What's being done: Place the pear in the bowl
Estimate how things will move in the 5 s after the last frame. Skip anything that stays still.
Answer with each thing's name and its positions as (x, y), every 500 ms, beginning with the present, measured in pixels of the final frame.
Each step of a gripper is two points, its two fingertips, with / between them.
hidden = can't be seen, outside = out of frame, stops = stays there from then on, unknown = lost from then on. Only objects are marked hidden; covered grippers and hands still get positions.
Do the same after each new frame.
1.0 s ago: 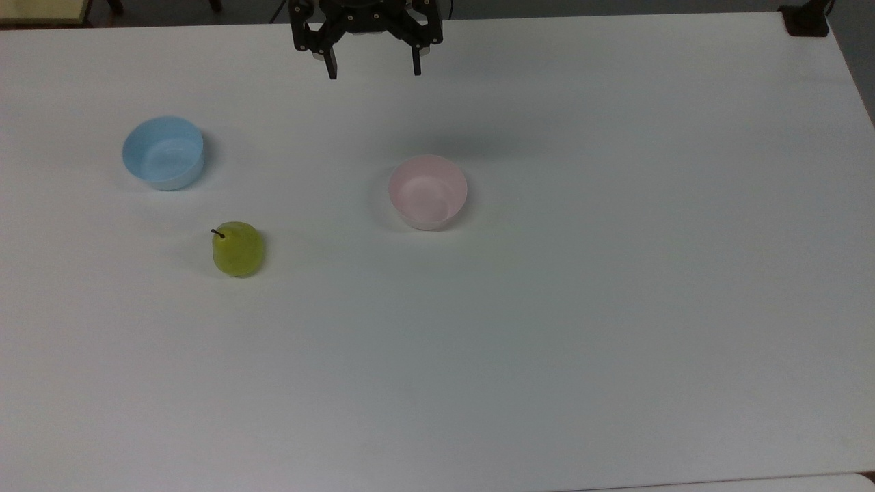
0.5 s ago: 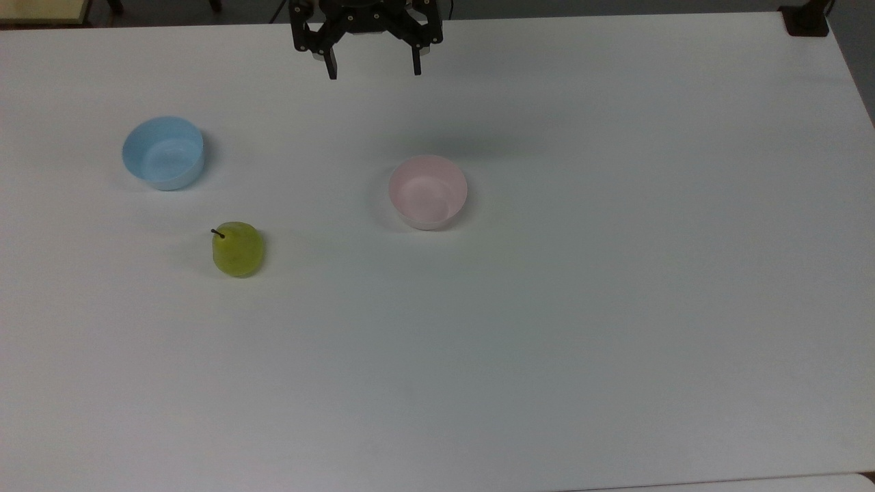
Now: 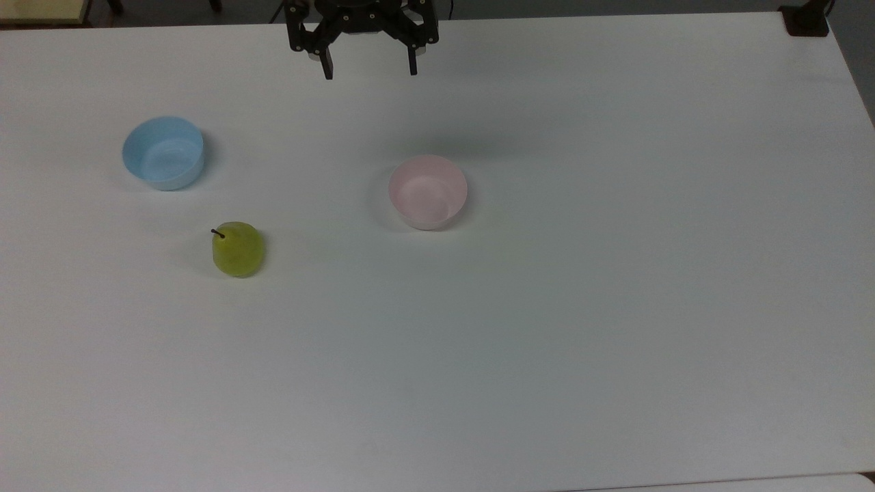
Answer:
green pear: (238, 249) (238, 249) (238, 249) (238, 249) (237, 250) (233, 254) (234, 242) (266, 189) (322, 136) (379, 107) (416, 141)
gripper: (334, 78)/(411, 76) (279, 81)/(356, 64) (203, 131)/(277, 121) (200, 226)/(269, 218) (202, 254)/(266, 248) (213, 264)/(260, 260) (206, 256)/(255, 252) (235, 202)/(291, 196) (292, 146)/(350, 141) (357, 116)/(411, 107) (402, 158)/(450, 148)

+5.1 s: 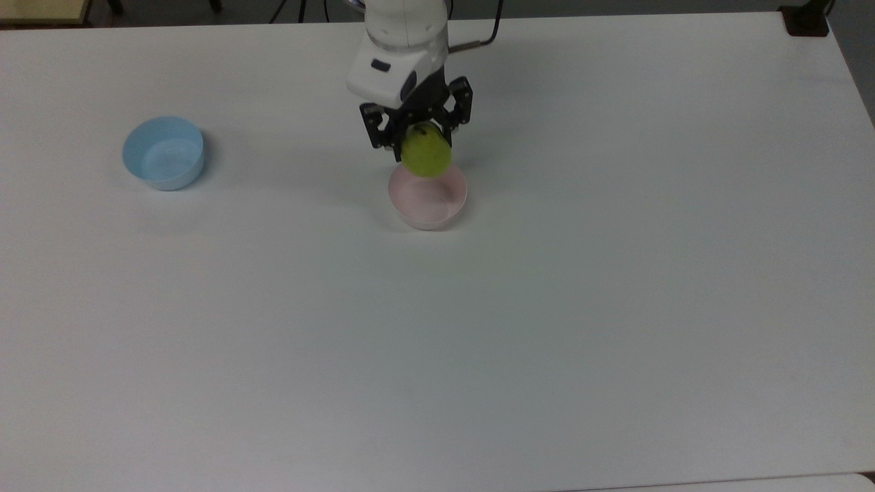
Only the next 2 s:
green pear: (425, 149) (430, 184) (426, 192) stops
gripper: (409, 172)/(456, 161) (416, 212)/(460, 203) (400, 213)/(459, 202) (389, 169)/(454, 157) (336, 93)/(411, 90)

